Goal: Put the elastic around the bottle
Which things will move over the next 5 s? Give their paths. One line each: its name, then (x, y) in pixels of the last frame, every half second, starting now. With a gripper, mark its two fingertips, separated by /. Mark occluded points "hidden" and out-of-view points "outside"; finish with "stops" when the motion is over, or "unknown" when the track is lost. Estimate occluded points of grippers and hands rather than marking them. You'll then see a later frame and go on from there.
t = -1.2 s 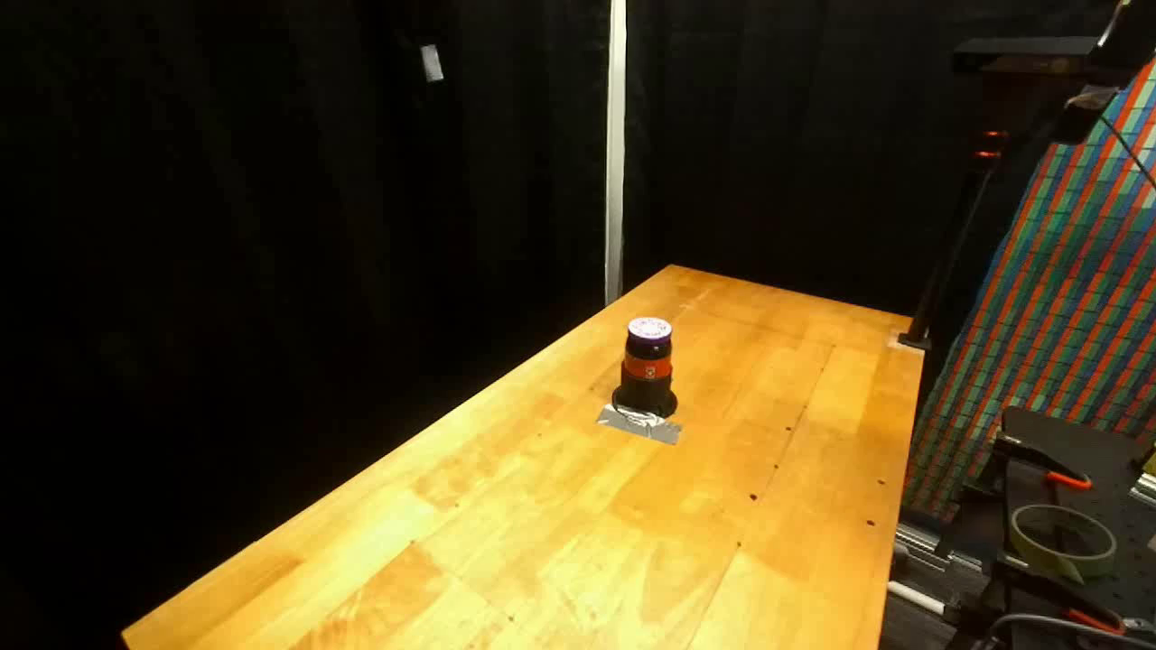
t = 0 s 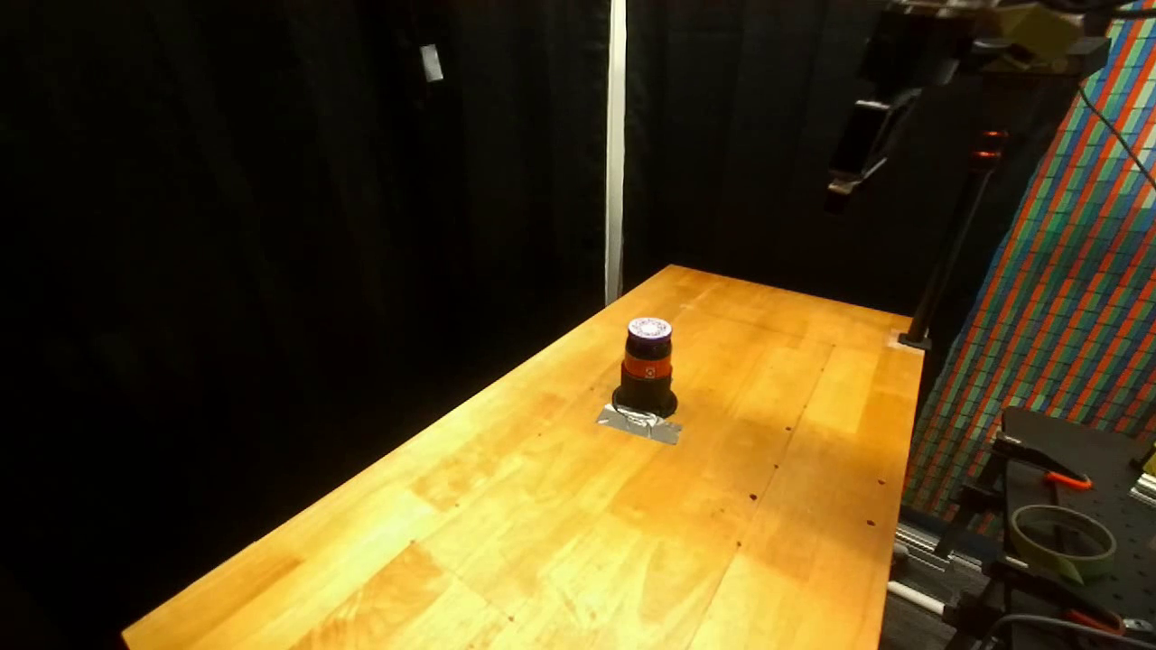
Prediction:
thin elastic band: (838, 202) (748, 242) (659, 282) (641, 299) (634, 312) (634, 324) (637, 332) (643, 338) (650, 345) (660, 358) (663, 362)
gripper: (858, 187)/(834, 211) (726, 243)/(696, 268) (668, 277)/(635, 300) (647, 290)/(612, 312) (649, 303)/(614, 325) (649, 316)/(614, 337) (651, 324)/(615, 345) (663, 331)/(625, 354) (669, 336)/(629, 358) (682, 354)/(639, 374) (692, 360)/(655, 378)

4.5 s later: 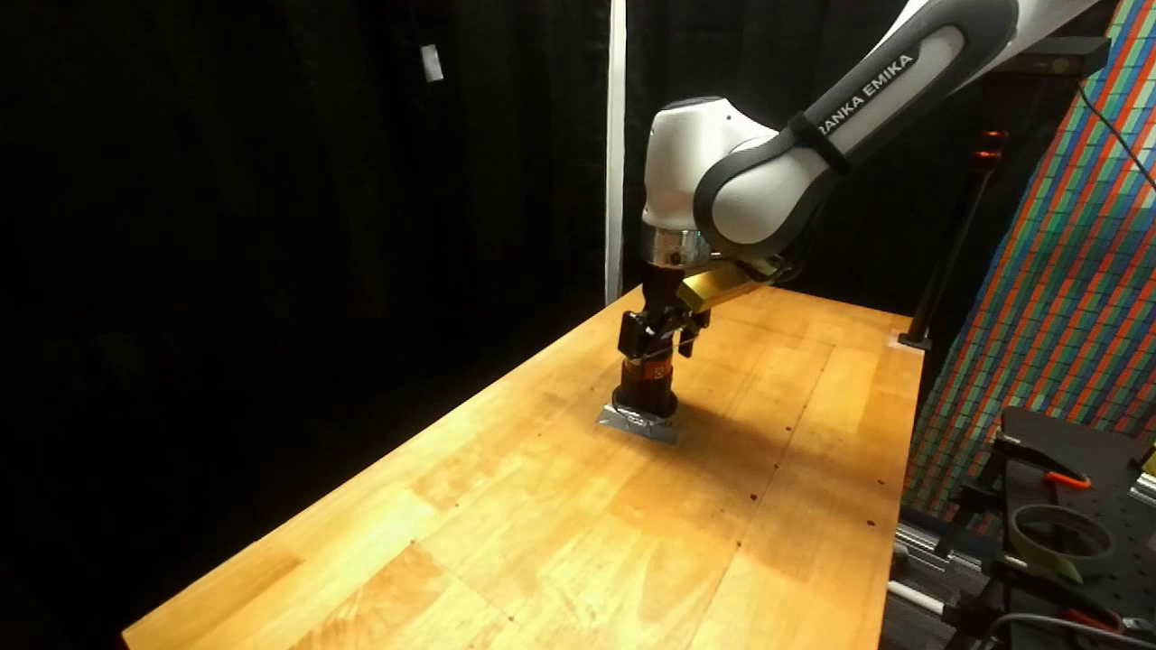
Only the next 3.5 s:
gripper: (682, 355)/(640, 375) (692, 361)/(656, 379) (687, 374)/(677, 379) (688, 361)/(685, 362) (689, 346)/(687, 347) (690, 343)/(688, 343) (691, 341)/(689, 341) (697, 331)/(696, 331)

